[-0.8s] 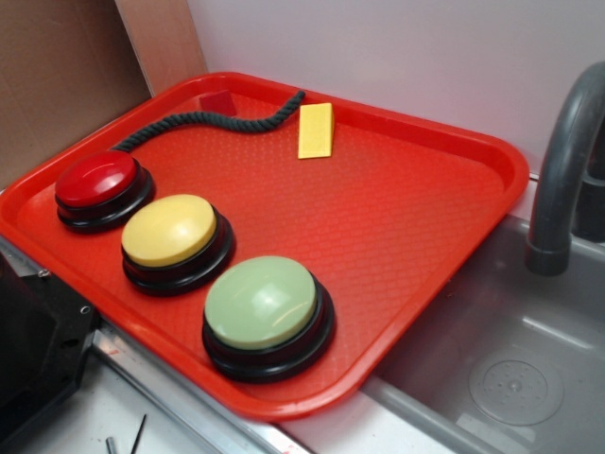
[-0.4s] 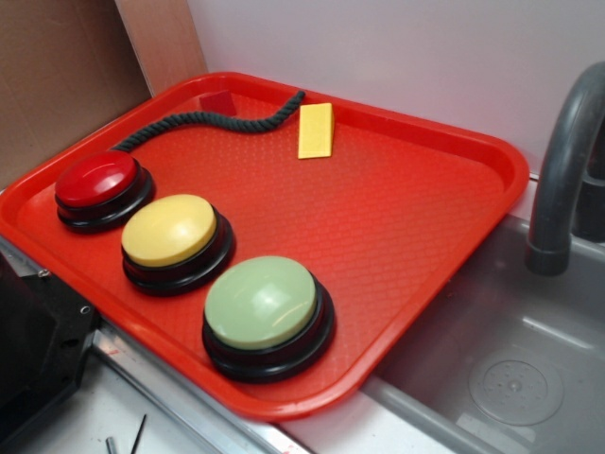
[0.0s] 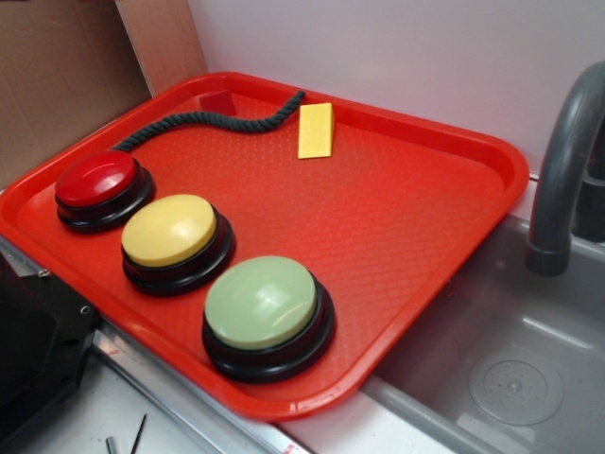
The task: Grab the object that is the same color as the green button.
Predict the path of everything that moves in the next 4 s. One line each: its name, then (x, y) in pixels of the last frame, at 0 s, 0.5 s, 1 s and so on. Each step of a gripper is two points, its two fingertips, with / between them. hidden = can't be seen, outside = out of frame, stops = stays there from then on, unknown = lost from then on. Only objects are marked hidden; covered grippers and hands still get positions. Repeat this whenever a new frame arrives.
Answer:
dark green rope: (214, 120) (214, 120) (214, 120) (214, 120) (214, 120) (215, 121) (220, 120) (235, 109) (254, 77)
robot's right gripper: outside (135, 37)/(218, 5) (203, 90)/(261, 53) (205, 122)/(250, 87) (207, 138)/(247, 109) (218, 134)/(240, 116) (225, 133)/(239, 124) (237, 106)/(255, 101) (239, 50)/(260, 50)

